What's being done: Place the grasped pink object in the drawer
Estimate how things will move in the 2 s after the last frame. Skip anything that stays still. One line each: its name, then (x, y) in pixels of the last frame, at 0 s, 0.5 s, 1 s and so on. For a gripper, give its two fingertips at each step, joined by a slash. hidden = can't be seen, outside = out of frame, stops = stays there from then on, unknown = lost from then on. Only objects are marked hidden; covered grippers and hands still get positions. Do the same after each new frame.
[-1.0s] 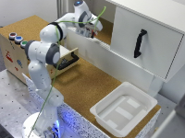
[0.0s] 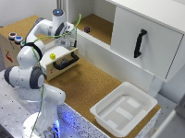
gripper: (66, 38)/(62, 38) (61, 41)/(57, 42) (62, 45)/(58, 46) (62, 48)/(59, 49) (62, 45)/(59, 47)

